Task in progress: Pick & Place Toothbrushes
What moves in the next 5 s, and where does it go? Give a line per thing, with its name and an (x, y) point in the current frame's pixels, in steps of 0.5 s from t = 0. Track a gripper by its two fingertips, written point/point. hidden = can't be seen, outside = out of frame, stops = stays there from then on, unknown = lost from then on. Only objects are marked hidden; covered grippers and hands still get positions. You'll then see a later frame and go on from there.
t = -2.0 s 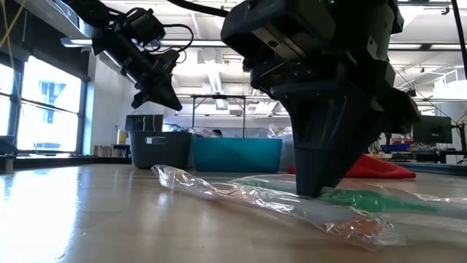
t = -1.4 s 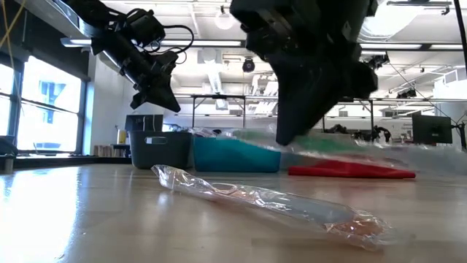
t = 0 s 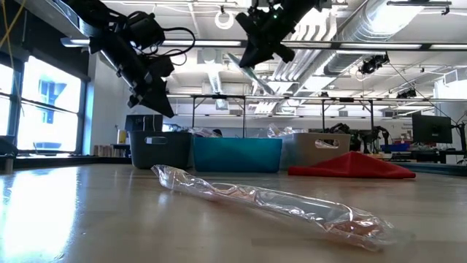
green toothbrush in clear wrapper: (251, 74) (240, 99) (236, 122) (233, 127) (230, 133) (227, 138) stops
robot's left gripper: (173, 116)/(173, 116) (180, 110)/(180, 110) (178, 111)/(178, 111) (177, 111)/(177, 111) (177, 111)/(177, 111) (177, 111)/(177, 111) (177, 112)/(177, 112) (172, 117)/(172, 117) stops
robot's right gripper: (242, 66)/(243, 66) (235, 91)/(236, 91) (231, 114)/(231, 114) (232, 126)/(232, 126) (231, 130)/(234, 130) (230, 127)/(235, 127) (227, 99)/(232, 99) (213, 75)/(218, 78) (210, 69)/(216, 77) (210, 39)/(218, 50) (224, 7)/(226, 12)

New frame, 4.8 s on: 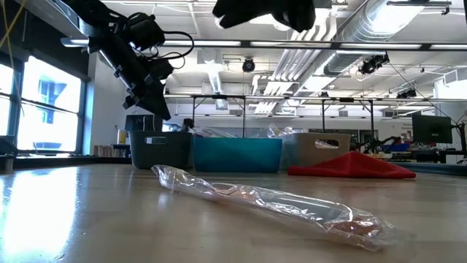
robot's right gripper: (218, 17)/(223, 25) outside/(226, 0) outside (222, 84)/(223, 84) (203, 119)/(204, 120) (176, 112)/(176, 113) (153, 73)/(153, 73) (191, 85)/(191, 86) (197, 91)/(197, 92) (177, 102)/(184, 108) (173, 106)/(200, 121)

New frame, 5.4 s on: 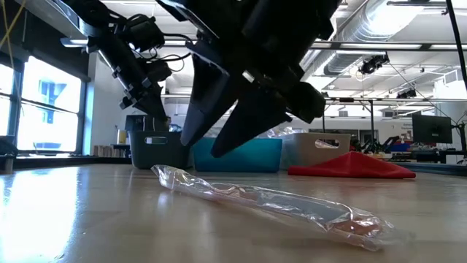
orange toothbrush in clear wrapper: (276, 204) (276, 204) (277, 201) (277, 201) (281, 202) (266, 193) (266, 193) (266, 193) (265, 190) (263, 188) hidden
robot's right gripper: (189, 139)/(215, 149) (166, 130)/(192, 144) (164, 183)/(190, 187) (172, 192)/(184, 193) (179, 179)/(179, 179) (191, 72)/(191, 72) (191, 99)/(195, 104) (190, 146)/(211, 156) (194, 193)/(218, 194) (208, 195)/(211, 195) (204, 123)/(205, 124)

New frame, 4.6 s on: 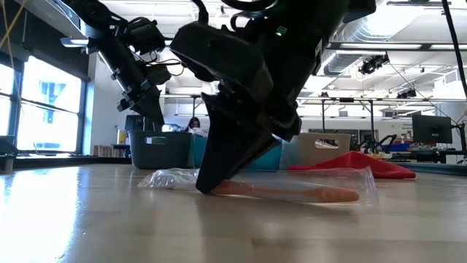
orange toothbrush in clear wrapper: (263, 187) hidden hidden hidden hidden (350, 64) (333, 95) (315, 126) (306, 137) (299, 135) (301, 140)
robot's left gripper: (163, 125)/(163, 125) (163, 124)/(163, 124) (163, 124)/(163, 124) (163, 124)/(163, 124) (166, 122)/(166, 122) (182, 109)/(182, 109) stops
robot's right gripper: (208, 193)/(209, 193) (205, 97)/(206, 98) (259, 8)/(259, 9) outside (350, 2)/(350, 2) (321, 71)/(321, 71) (301, 98)/(302, 98) (303, 110)/(303, 110) (295, 125)/(295, 125) (290, 126)/(293, 127) (290, 127)/(296, 127)

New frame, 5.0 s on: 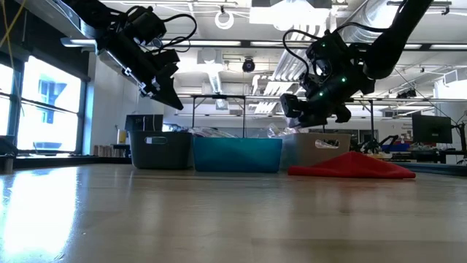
robot's left gripper: (183, 108)/(183, 108) (182, 108)/(182, 108) (183, 108)/(183, 108) (183, 108)/(183, 108) (183, 108)/(183, 108) (188, 104)/(188, 104) (204, 81)/(204, 81) (215, 42)/(215, 42) (214, 39)/(214, 39) (212, 44)/(212, 44) (206, 38)/(206, 38)
robot's right gripper: (290, 127)/(296, 127) (288, 109)/(297, 110) (289, 91)/(298, 93) (289, 78)/(296, 81) (286, 76)/(287, 76) (270, 65)/(270, 65) (268, 49)/(268, 49) (275, 24)/(275, 24) (275, 26)/(275, 26) (275, 27)/(275, 27) (280, 19)/(280, 19)

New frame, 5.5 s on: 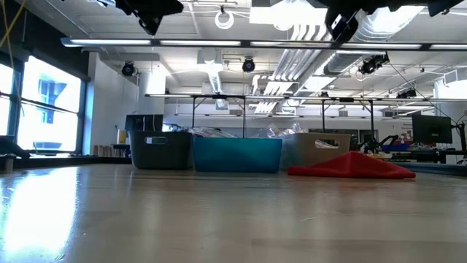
robot's left gripper: (184, 8)/(184, 8) outside outside outside outside outside outside (100, 32)/(100, 32) (82, 36)/(82, 36) (99, 53)/(99, 53) (107, 66)/(107, 66)

